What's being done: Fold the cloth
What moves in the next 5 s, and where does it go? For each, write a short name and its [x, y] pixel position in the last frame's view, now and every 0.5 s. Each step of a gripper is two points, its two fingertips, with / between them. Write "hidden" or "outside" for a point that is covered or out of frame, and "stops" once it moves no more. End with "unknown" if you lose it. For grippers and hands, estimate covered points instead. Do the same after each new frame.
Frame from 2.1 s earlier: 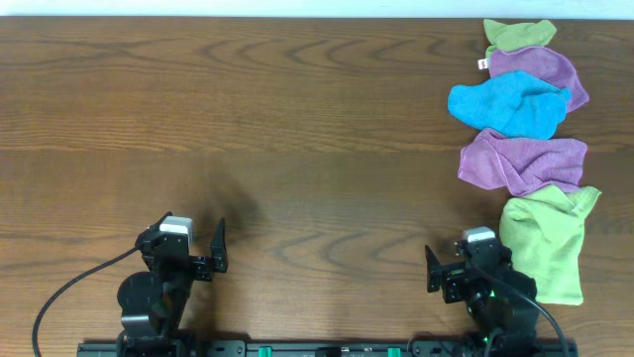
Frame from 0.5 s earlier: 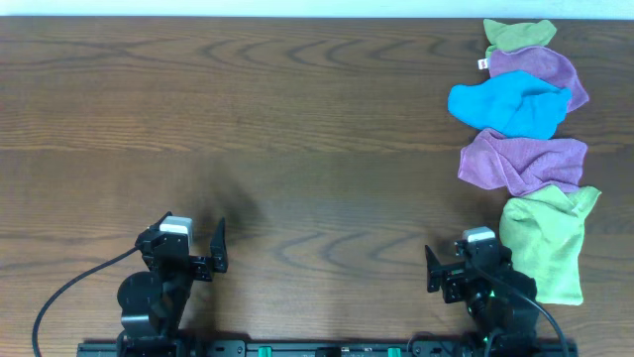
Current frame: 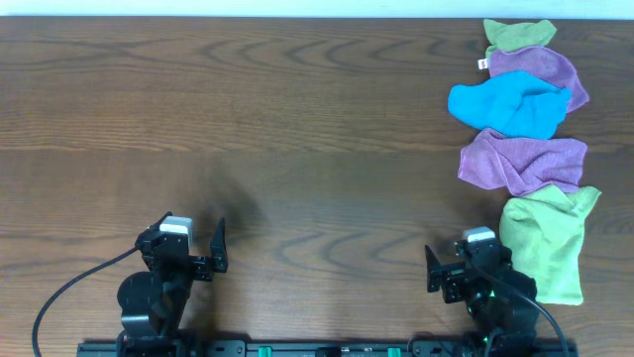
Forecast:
light green cloth: [547, 240] [547, 240] [547, 240] [547, 240] [547, 240] [544, 240] [542, 239] [520, 218] [471, 165] [437, 125] [401, 99]
right gripper: [427, 246]/[474, 238] [427, 246]/[474, 238] [442, 216]/[493, 222] [483, 236]/[514, 210] [528, 240]/[563, 227] [535, 228]/[561, 217] [542, 216]/[559, 206] [532, 181]/[542, 173] [496, 111]/[502, 106] [456, 61]/[462, 57] [394, 42]/[403, 44]

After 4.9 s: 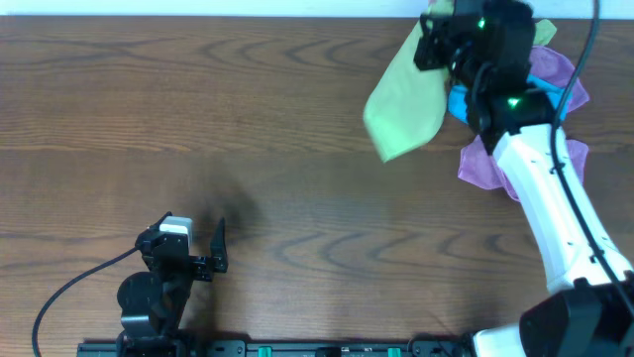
light green cloth: [410, 93] [364, 121] [364, 120] [363, 120] [358, 122] [353, 130] [346, 136] [354, 137] [356, 139] [356, 140] [349, 155]
right gripper: [423, 22]/[429, 18] [277, 123]/[300, 151] [325, 118]/[336, 147] [366, 97]/[373, 127] [371, 112]/[378, 135] [367, 124]/[377, 148] [339, 149]/[354, 175] [326, 152]/[341, 178] [352, 143]/[364, 166] [352, 161]/[364, 181] [330, 184]/[341, 204]

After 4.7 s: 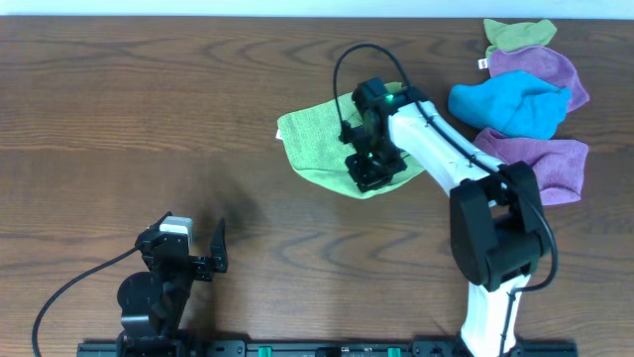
light green cloth: [355, 141] [343, 168] [335, 187] stops
left gripper: [169, 212]/[222, 218] [169, 212]/[222, 218] [169, 212]/[222, 218] [169, 212]/[222, 218] [169, 212]/[222, 218] [169, 212]/[222, 218] [169, 212]/[222, 218] [169, 212]/[222, 218] [169, 212]/[222, 218] [180, 215]/[228, 220] [195, 217]/[238, 221]
right gripper: [351, 170]/[362, 189] [311, 196]/[324, 216] [286, 215]/[299, 233] [302, 208]/[312, 221] [317, 204]/[324, 212] [309, 226]/[316, 235] [295, 250]/[302, 259] [292, 247]/[299, 256] [331, 200]/[340, 210] [353, 184]/[365, 191] [357, 191]/[374, 193]

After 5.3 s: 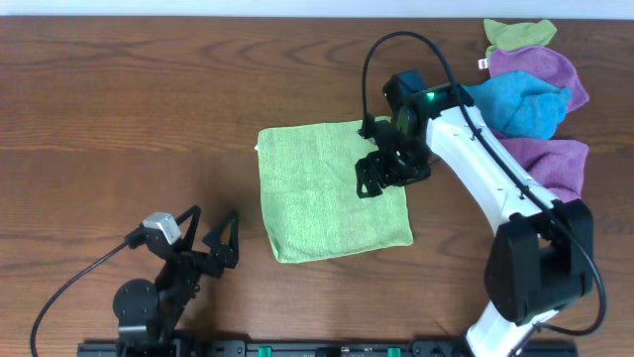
light green cloth: [333, 189] [333, 189] [333, 189] [333, 189] [333, 189] [333, 189] [333, 189] [333, 189] [333, 190] [331, 186] [324, 174]
left gripper: [197, 207]/[236, 212] [200, 205]/[236, 207] [231, 211]/[260, 211] [274, 216]/[286, 230] [282, 228]/[291, 244] [286, 226]/[295, 240] [287, 226]/[296, 239] [285, 234]/[292, 243] [282, 245]/[284, 250] [275, 239]/[276, 243] [262, 213]/[263, 218]
right gripper: [360, 195]/[377, 194] [366, 189]/[383, 188] [396, 172]/[415, 173] [413, 190]/[441, 194] [406, 214]/[432, 220] [400, 232]/[423, 238] [398, 242]/[419, 248] [398, 243]/[414, 248] [399, 240]/[408, 244] [396, 233]/[400, 237] [380, 212]/[384, 216]

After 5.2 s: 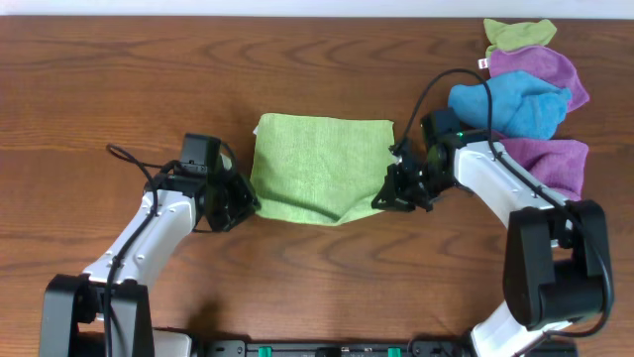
light green cloth: [322, 169] [325, 157] [325, 148] [325, 139] stops
left gripper: [257, 202]/[258, 207] [263, 166]/[263, 171] [266, 131]/[266, 135] [267, 108]/[267, 112] [264, 119]/[264, 123] [262, 134]/[261, 138] [265, 124]/[264, 128] [269, 118]/[267, 122] [270, 127]/[268, 132] [271, 135]/[269, 140] [271, 141]/[269, 145]
right gripper: [373, 203]/[377, 207] [381, 169]/[384, 173] [384, 138]/[387, 143] [383, 118]/[386, 123] [383, 128]/[386, 133] [384, 143]/[388, 147] [379, 133]/[386, 137] [375, 125]/[385, 130] [375, 128]/[388, 133] [376, 132]/[394, 138] [376, 137]/[402, 144]

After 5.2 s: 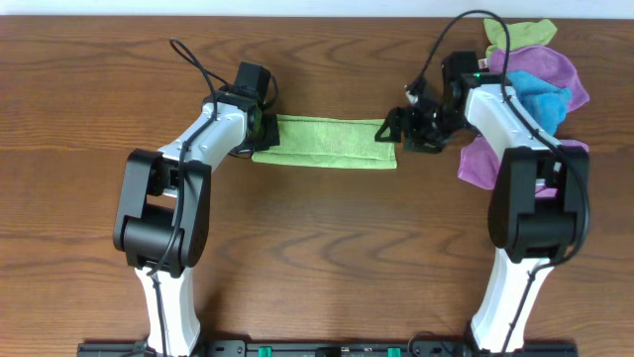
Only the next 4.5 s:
light green cloth: [324, 142] [324, 142] [324, 143] [339, 148] [355, 137] [329, 142] [323, 147] stops
left gripper: [271, 143]/[268, 147] [271, 143]/[268, 147] [271, 143]/[268, 147] [274, 107]/[270, 113] [223, 86]/[221, 92] [199, 121]/[197, 128] [194, 141]/[192, 147] stops
right gripper: [376, 139]/[405, 147] [374, 139]/[400, 150] [377, 146]/[383, 150] [393, 149]/[398, 152] [392, 111]/[398, 114] [327, 125]/[333, 128] [301, 146]/[306, 151] [292, 153]/[299, 158] [275, 169]/[287, 169] [284, 141]/[296, 151]

